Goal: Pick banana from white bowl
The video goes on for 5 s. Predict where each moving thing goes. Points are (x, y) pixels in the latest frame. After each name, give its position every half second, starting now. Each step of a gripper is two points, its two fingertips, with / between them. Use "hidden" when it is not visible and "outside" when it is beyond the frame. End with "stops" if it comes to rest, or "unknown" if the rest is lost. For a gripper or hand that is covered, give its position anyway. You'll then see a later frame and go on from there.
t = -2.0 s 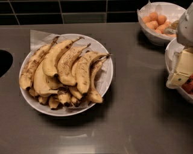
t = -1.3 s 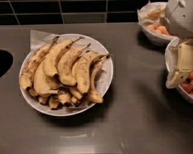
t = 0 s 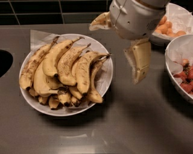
brown-streaked banana: (85, 69) (85, 69) (85, 69) (85, 69) (85, 69) (86, 70) (87, 72) (88, 74) stops
robot gripper: (90, 29)/(136, 83) (77, 27)/(125, 79) (63, 26)/(114, 75) (47, 27)/(100, 71) (27, 33)/(81, 67) (16, 36)/(70, 64) (21, 35)/(72, 65) (27, 33)/(75, 65) (25, 31)/(73, 65) (24, 32)/(73, 67) (33, 40)/(74, 69)

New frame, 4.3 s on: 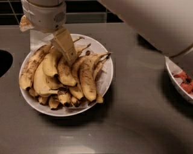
robot gripper: (22, 30)/(71, 65) (30, 37)/(75, 69) (39, 47)/(74, 70) (37, 43)/(74, 66) (36, 39)/(74, 62) (34, 40)/(69, 60) (33, 42)/(64, 59) (40, 47)/(60, 58) (40, 48)/(60, 58) stops

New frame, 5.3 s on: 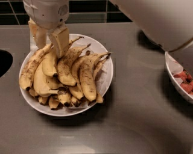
smooth yellow banana: (55, 55) (50, 55) (50, 55) (50, 55) (50, 55) (49, 57) (49, 59) (48, 60) stops
robot gripper: (41, 48)/(60, 58) (44, 50)/(53, 55) (45, 51)/(53, 55) (45, 51)/(53, 55) (45, 51)/(53, 55) (39, 46)/(60, 57) (26, 35)/(77, 61) (20, 30)/(75, 60) (26, 24)/(78, 61) (38, 22)/(82, 66) (42, 24)/(83, 69)

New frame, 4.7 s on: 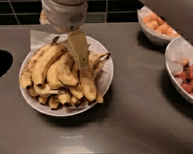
robot gripper: (42, 24)/(83, 69) (43, 26)/(79, 66) (46, 32)/(67, 57) (42, 38)/(62, 61) (43, 46)/(60, 63) (45, 47)/(58, 59) (44, 42)/(55, 53) (42, 42)/(54, 54) (41, 44)/(52, 56) (41, 47)/(52, 58) (41, 49)/(53, 59)

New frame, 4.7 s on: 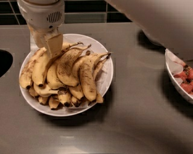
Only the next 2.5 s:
robot gripper: (41, 48)/(52, 58) (42, 50)/(53, 60) (42, 52)/(53, 61) (43, 53)/(54, 63) (43, 54)/(54, 63) (43, 52)/(53, 62)

